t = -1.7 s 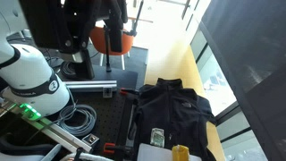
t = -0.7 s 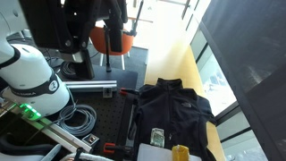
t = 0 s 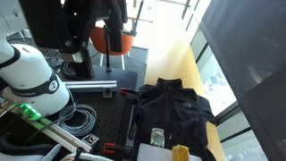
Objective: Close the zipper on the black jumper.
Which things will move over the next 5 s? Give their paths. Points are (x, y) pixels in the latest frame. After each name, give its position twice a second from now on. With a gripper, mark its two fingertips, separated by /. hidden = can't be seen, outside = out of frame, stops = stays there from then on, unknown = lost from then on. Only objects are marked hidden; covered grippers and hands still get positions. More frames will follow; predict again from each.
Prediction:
gripper: (86, 76)/(116, 53) (90, 76)/(118, 53) (166, 83)/(167, 60) (183, 91)/(183, 72) (175, 109)/(178, 91) (172, 123)/(176, 106) (177, 130)/(178, 113) (174, 133)/(175, 116) (172, 134)/(172, 117) (172, 139)/(172, 122) (172, 140)/(173, 125)

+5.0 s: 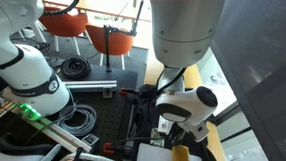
small zipper pull: (170, 136) (170, 136) (170, 136) (172, 135) (172, 126) (173, 110) (172, 95) (171, 90) (170, 89) (170, 87) (169, 86)
gripper: (172, 140)/(173, 125) (173, 136)/(173, 130) (173, 135)/(173, 134) (174, 131)/(174, 130) (175, 124)/(175, 123) (176, 108)/(176, 107) (175, 97)/(175, 96) (174, 90)/(174, 89) (174, 87)/(174, 86) (172, 84)/(172, 83) (171, 79)/(171, 79)

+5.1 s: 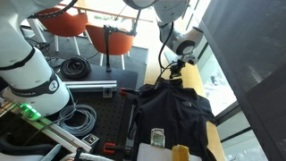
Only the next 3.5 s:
gripper: (171, 79)/(171, 78) (172, 78)/(171, 78) (172, 78)/(171, 74) (173, 84)/(170, 75) (172, 93)/(169, 82) (182, 101)/(178, 88) (191, 102)/(186, 86) (189, 98)/(184, 81)

